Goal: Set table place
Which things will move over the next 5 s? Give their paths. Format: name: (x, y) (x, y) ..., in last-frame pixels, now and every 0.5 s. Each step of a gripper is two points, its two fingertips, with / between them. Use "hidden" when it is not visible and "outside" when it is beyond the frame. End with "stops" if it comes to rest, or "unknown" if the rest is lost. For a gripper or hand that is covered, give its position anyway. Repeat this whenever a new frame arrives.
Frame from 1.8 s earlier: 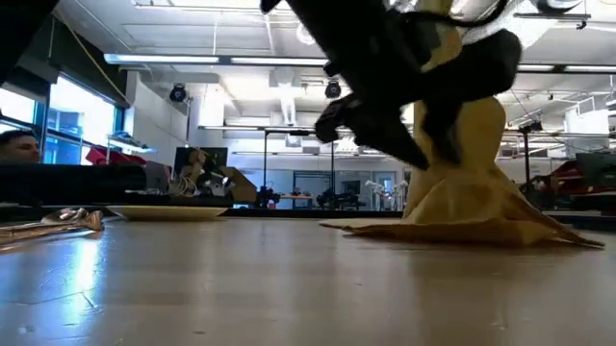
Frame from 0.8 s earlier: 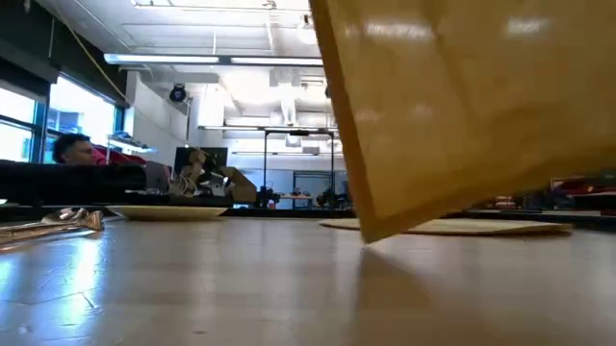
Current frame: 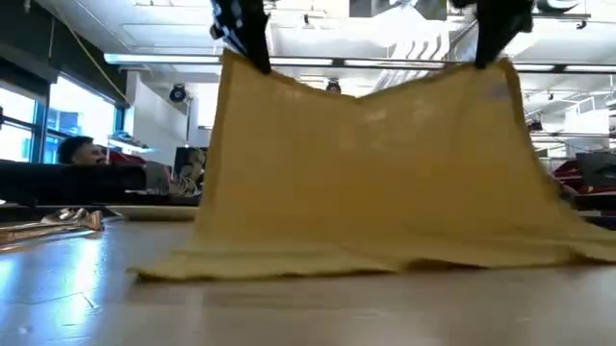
yellow cloth napkin: (371, 183) (356, 183) (350, 194) (386, 210) (389, 210) (393, 204) (397, 198) (401, 192) (404, 186) (408, 180) (398, 192)
left gripper: (265, 74)/(269, 71) (259, 103)/(263, 101) (253, 113)/(257, 111) (251, 129)/(255, 127) (258, 152)/(262, 149) (286, 164)/(292, 160) (319, 173)/(328, 167) (334, 177)/(343, 170) (321, 171)/(329, 166) (308, 166)/(314, 162) (282, 182)/(286, 179)
right gripper: (478, 69)/(484, 67) (451, 97)/(457, 96) (446, 131)/(451, 130) (476, 145)/(482, 144) (492, 144)/(499, 143) (464, 126)/(471, 125) (425, 104)/(431, 102) (406, 85)/(411, 83) (416, 70)/(422, 68) (426, 56)/(432, 53) (446, 96)/(452, 94)

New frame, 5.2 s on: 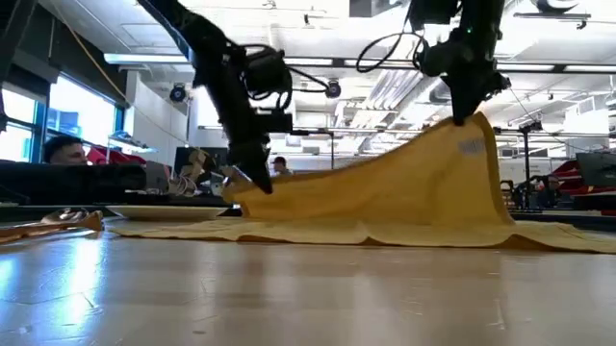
yellow cloth napkin: (390, 202) (395, 202) (385, 200) (369, 202) (375, 205) (361, 216) (361, 219) (363, 221) (366, 226) (364, 233) (357, 235)
left gripper: (268, 194)/(271, 191) (257, 220)/(261, 218) (251, 181)/(255, 179) (222, 145)/(227, 143) (191, 139)/(196, 136) (184, 158)/(192, 155) (160, 178)/(168, 175) (151, 191)/(159, 188) (142, 190)/(149, 187) (139, 198)/(146, 195) (148, 230)/(159, 229)
right gripper: (456, 126)/(462, 125) (455, 123)/(462, 122) (452, 116)/(459, 115) (498, 144)/(504, 142) (556, 166)/(566, 165) (588, 201)/(599, 200) (596, 203)/(606, 203) (610, 218)/(614, 217) (612, 222)/(614, 220) (610, 215)/(614, 213) (602, 218)/(604, 220)

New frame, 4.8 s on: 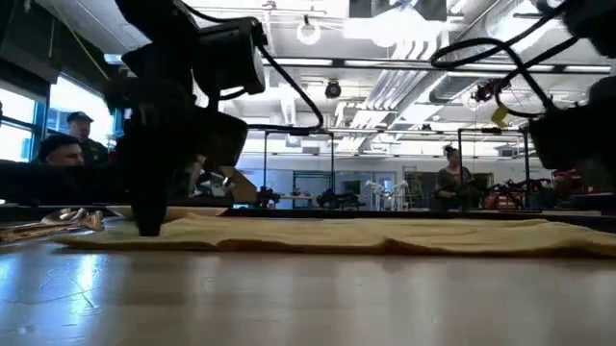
yellow cloth napkin: (361, 235) (351, 236) (340, 237) (331, 237) (324, 231) (317, 225) (338, 221) (403, 223) (382, 205) (322, 175) (388, 132)
left gripper: (144, 236)/(155, 236) (154, 220)/(166, 218) (164, 203)/(177, 199) (176, 187)/(189, 181) (195, 168)/(206, 165) (214, 150)/(222, 148) (262, 136)/(269, 135) (355, 129)/(361, 126) (307, 55)/(315, 53) outside outside
right gripper: (614, 235)/(614, 234) (581, 193)/(586, 199) (545, 150)/(556, 164) (515, 115)/(530, 136) (507, 107)/(521, 131) (499, 100)/(512, 127) (503, 102)/(515, 123) (526, 118)/(535, 122) (537, 147)/(547, 146) (505, 152)/(514, 151) (483, 70)/(498, 72)

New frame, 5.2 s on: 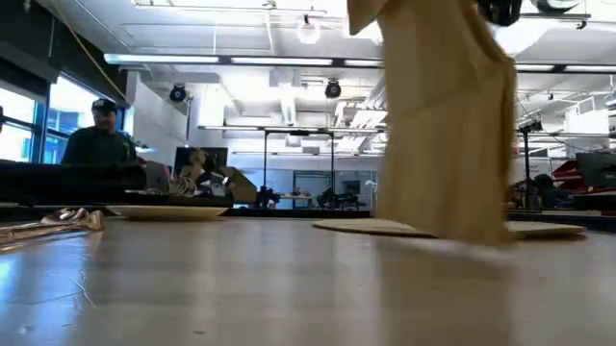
yellow cloth napkin: (445, 111) (323, 73) (327, 117) (343, 145) (342, 147) (344, 139) (347, 130) (346, 121) (339, 110) (338, 113) (354, 128)
left gripper: outside outside (363, 0)/(371, 0) (355, 13)/(363, 11) (343, 34)/(349, 29) (349, 21)/(356, 18) (355, 8)/(362, 7) (347, 0)/(354, 0) (317, 0)/(323, 0) (302, 3)/(308, 3) (260, 24)/(267, 22)
right gripper: (484, 19)/(502, 23) outside (446, 29)/(452, 56) (418, 40)/(425, 58) (372, 60)/(378, 62) (383, 55)/(390, 56) (395, 51)/(402, 51) (398, 40)/(404, 40) (387, 20)/(393, 20) (385, 20)/(391, 20) (411, 34)/(419, 35)

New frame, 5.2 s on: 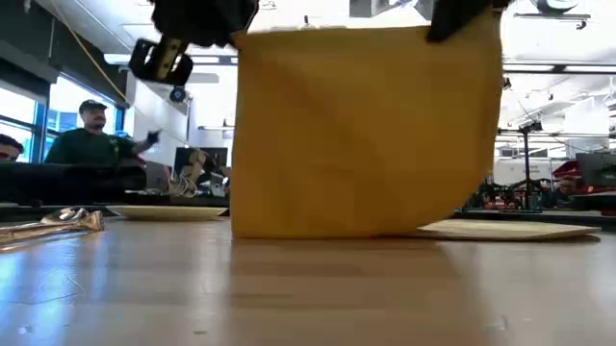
yellow cloth napkin: (364, 135) (397, 181) (431, 227) (457, 264) (452, 267) (452, 267) (445, 264) (431, 255) (427, 253) (422, 248) (394, 207)
left gripper: (234, 37)/(242, 33) (205, 38)/(226, 33) (177, 39)/(210, 33) (168, 51)/(208, 56) (258, 158)/(273, 143) (245, 206)/(259, 200) (269, 195)/(276, 191) (288, 169)/(293, 165) (296, 165)/(302, 161) (298, 139)/(304, 135) outside
right gripper: (427, 40)/(436, 41) (495, 71)/(500, 72) (562, 101)/(565, 103) (614, 107)/(614, 111) (562, 0)/(601, 4) (508, 0)/(550, 1) (422, 63)/(438, 84) (377, 144)/(383, 151) (371, 183)/(384, 187) (370, 203)/(378, 206) outside

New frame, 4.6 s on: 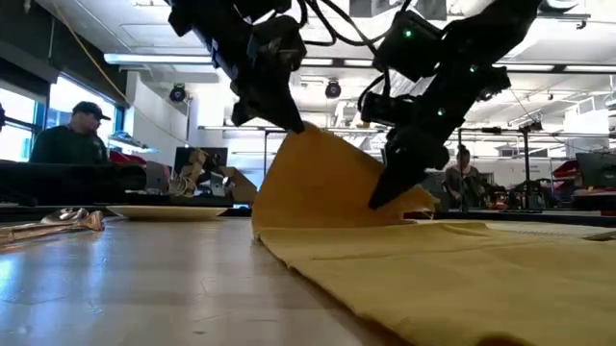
yellow cloth napkin: (421, 247) (387, 197) (354, 146) (331, 114) (346, 154) (336, 181) (325, 208) (322, 211) (324, 220) (315, 226) (313, 229)
left gripper: (298, 133)/(304, 129) outside outside outside (259, 31)/(268, 28) (242, 100)/(249, 97) (224, 169)/(230, 166) (214, 182)/(220, 179) (211, 182)/(218, 179) (209, 194)/(215, 192) (180, 180)/(192, 178)
right gripper: (370, 207)/(375, 209) outside outside outside (378, 64)/(387, 65) (364, 116)/(372, 117) (351, 167)/(357, 169) (340, 173)/(346, 175) (335, 185)/(341, 188) (344, 177)/(350, 180) (362, 194)/(367, 197)

